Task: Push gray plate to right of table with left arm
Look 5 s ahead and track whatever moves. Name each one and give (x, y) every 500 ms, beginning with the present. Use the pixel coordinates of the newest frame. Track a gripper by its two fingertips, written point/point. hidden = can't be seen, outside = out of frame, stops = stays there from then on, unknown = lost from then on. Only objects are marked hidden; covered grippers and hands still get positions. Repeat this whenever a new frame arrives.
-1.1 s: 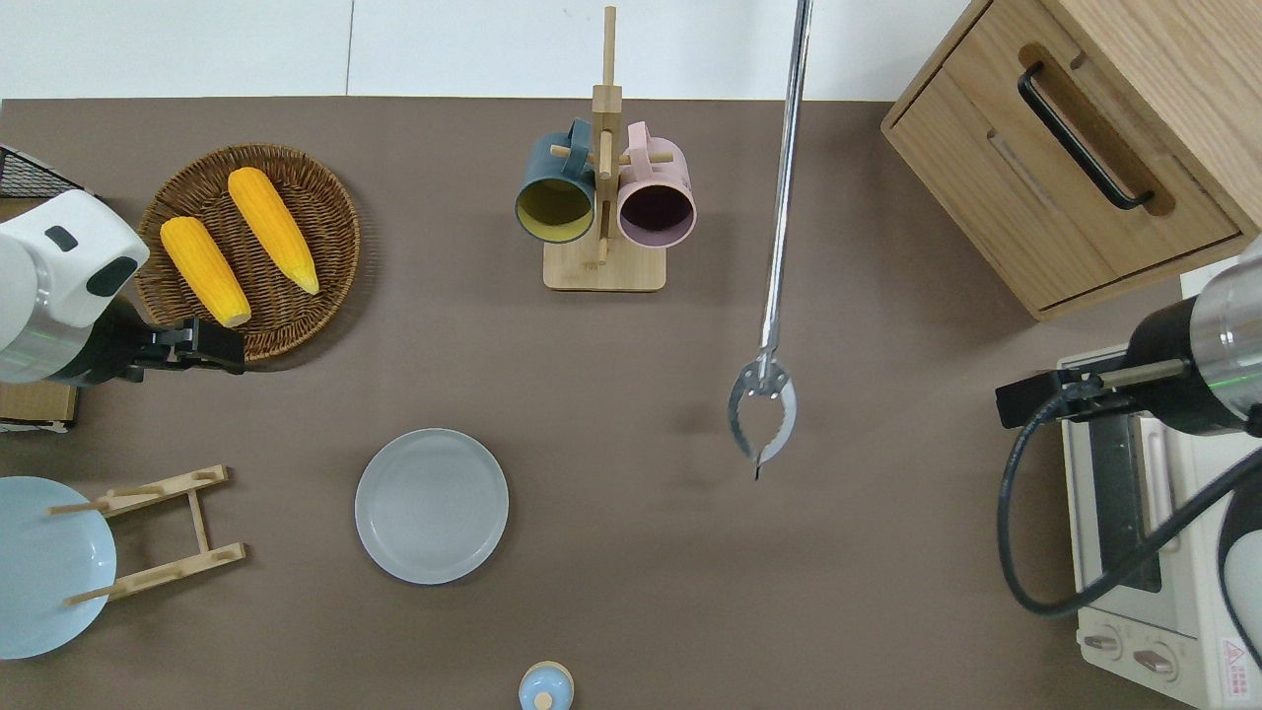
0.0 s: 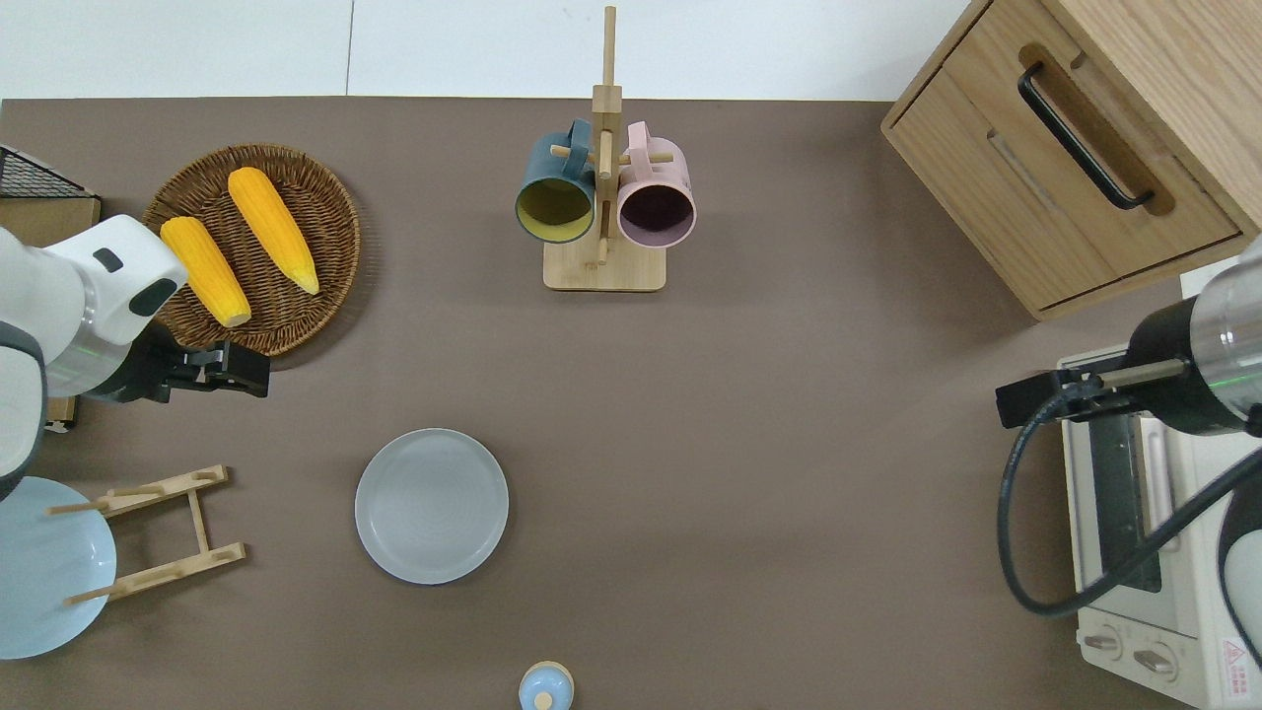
gray plate: (432, 505) (432, 505) (432, 505) (432, 505) (432, 505) (432, 505) (441, 505) (452, 505) (465, 505) (493, 507) (537, 505)
robot's left gripper: (260, 386)/(169, 392) (301, 433)/(215, 437) (345, 472)/(267, 477) (374, 499)/(302, 501) (389, 506)/(318, 508) (398, 506)/(350, 508) (378, 504)/(370, 504) (377, 504)/(373, 504) (398, 507)/(395, 507) (426, 512)/(423, 512) (477, 513)/(474, 514)

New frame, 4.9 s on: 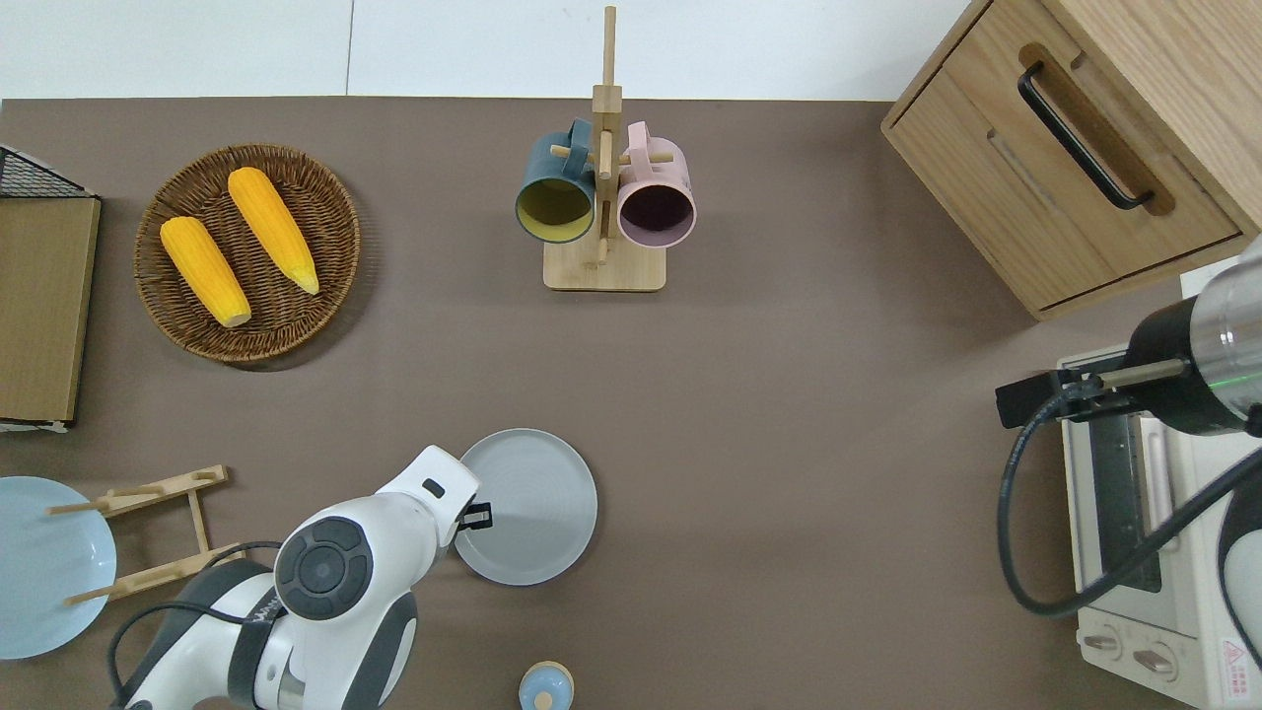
gray plate: (523, 507) (578, 501) (635, 502) (692, 504) (736, 505) (743, 504) stops
robot's left gripper: (457, 513)/(454, 513) (513, 511)/(509, 512) (567, 514)/(563, 515) (620, 516)/(617, 517) (679, 524)/(675, 525) (695, 515)/(665, 525) (700, 491)/(631, 512) (597, 411)/(514, 431) (438, 361)/(343, 375) (272, 346)/(174, 349) (267, 347)/(171, 349)

